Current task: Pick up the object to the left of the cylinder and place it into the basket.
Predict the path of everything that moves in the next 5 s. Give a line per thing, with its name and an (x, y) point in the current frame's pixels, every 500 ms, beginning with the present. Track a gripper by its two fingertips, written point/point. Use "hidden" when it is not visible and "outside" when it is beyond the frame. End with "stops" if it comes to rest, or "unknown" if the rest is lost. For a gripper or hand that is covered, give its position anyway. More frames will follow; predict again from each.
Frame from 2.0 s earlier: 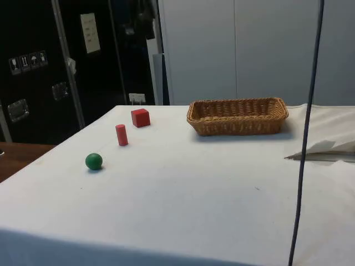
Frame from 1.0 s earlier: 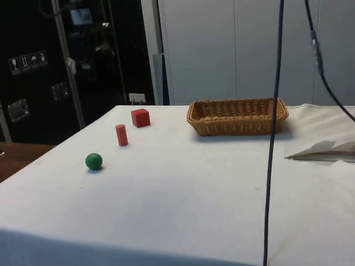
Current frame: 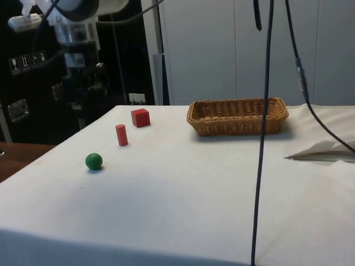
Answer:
green ball: (94, 161) (94, 161) (94, 161) (94, 161) (95, 161) (95, 156) (94, 144) (100, 133) (110, 125) (124, 117) (143, 110)
robot gripper: (79, 116)/(102, 103) (75, 140)/(97, 125) (76, 161)/(97, 144) (81, 169)/(102, 152) (85, 169)/(101, 155) (86, 164)/(97, 153) (85, 153)/(97, 141) (91, 141)/(102, 130) (101, 132)/(112, 121) (115, 124)/(126, 114) (134, 116)/(144, 107)

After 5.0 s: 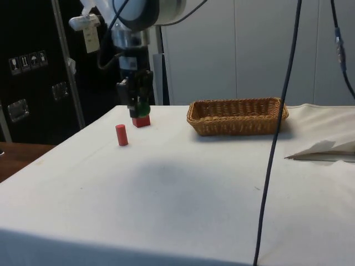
green ball: (143, 110) (160, 105) (176, 101) (193, 98) (210, 96) (221, 95) (228, 95) (230, 100) (230, 105) (231, 109) (231, 112)
robot gripper: (134, 116)/(144, 107) (152, 112)/(161, 102) (168, 108)/(176, 99) (185, 105)/(192, 96) (203, 103)/(209, 94) (214, 102)/(220, 93) (221, 102)/(227, 93) (224, 107)/(229, 98) (224, 111)/(229, 103) (224, 115)/(229, 106) (225, 117)/(230, 109)

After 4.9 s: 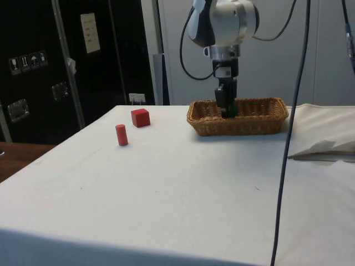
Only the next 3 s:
green ball: (232, 111) (230, 117) (243, 119) stops
robot gripper: (225, 117)/(230, 109) (222, 117)/(231, 109) (219, 116)/(229, 107) (211, 110)/(221, 102) (197, 103)/(207, 96) (183, 100)/(194, 93) (175, 100)/(187, 93)

